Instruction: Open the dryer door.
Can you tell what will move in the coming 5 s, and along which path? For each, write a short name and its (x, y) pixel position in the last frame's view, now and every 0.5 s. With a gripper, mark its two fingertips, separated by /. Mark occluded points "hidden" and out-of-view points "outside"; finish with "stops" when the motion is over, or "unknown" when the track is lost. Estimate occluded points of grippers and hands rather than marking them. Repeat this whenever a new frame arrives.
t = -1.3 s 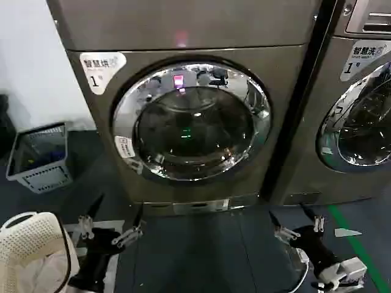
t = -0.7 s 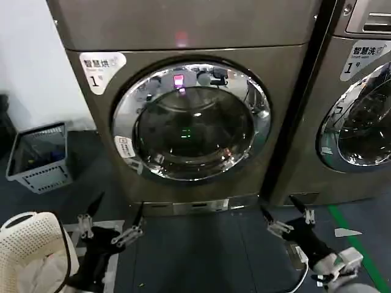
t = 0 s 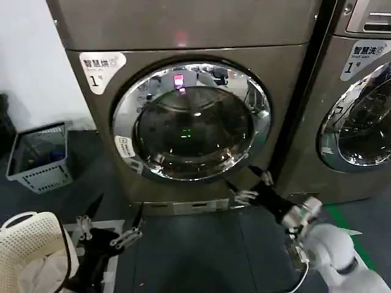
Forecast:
round chrome-rimmed dryer door: (191, 123) (191, 123) (191, 123) (191, 123) (191, 123) (192, 123) (188, 125) (184, 130) (184, 140) (194, 153) (214, 168)
robot's left gripper: (114, 192)/(145, 200) (113, 191)/(145, 199) (110, 191)/(143, 199) (110, 191)/(143, 198) (110, 190)/(142, 198) (109, 189)/(142, 197) (102, 187)/(134, 193) (84, 179)/(115, 182) (46, 165)/(78, 166) (54, 156)/(82, 162) (109, 164)/(129, 179)
robot's right gripper: (218, 177)/(234, 165) (191, 168)/(204, 154) (164, 163)/(177, 149) (142, 164)/(155, 148) (125, 162)/(139, 146) (118, 162)/(131, 147) (111, 171)/(122, 155) (111, 189)/(118, 169) (118, 211)/(122, 187) (142, 239)/(136, 208) (194, 282)/(177, 248)

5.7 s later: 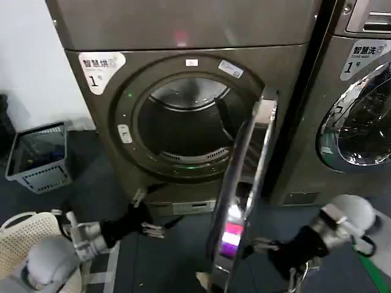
round chrome-rimmed dryer door: (243, 189) (260, 194) (275, 195) (294, 194) (317, 190) (333, 182) (338, 166) (343, 150) (345, 145) stops
robot's left gripper: (170, 187)/(184, 212) (198, 188)/(211, 218) (220, 189)/(233, 221) (249, 186)/(263, 220) (285, 180)/(299, 215) (314, 164)/(327, 197) (339, 155)/(352, 187) (338, 144)/(351, 173) (332, 141)/(348, 168) (333, 150)/(348, 179) (304, 173)/(318, 204)
robot's right gripper: outside/(240, 264) (292, 222)/(289, 197) (367, 207)/(379, 194) outside outside outside outside outside outside outside outside

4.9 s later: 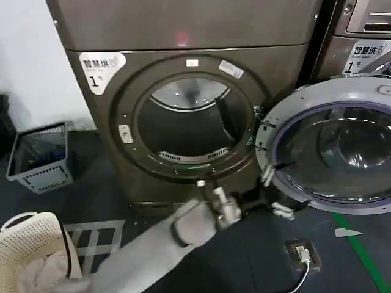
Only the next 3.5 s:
robot's left gripper: (314, 167)/(328, 198) (252, 181)/(266, 213) (159, 173)/(178, 189) (98, 195)/(119, 197) (58, 230)/(83, 224) (28, 251)/(55, 240) (23, 257)/(50, 244) (26, 260)/(52, 245)

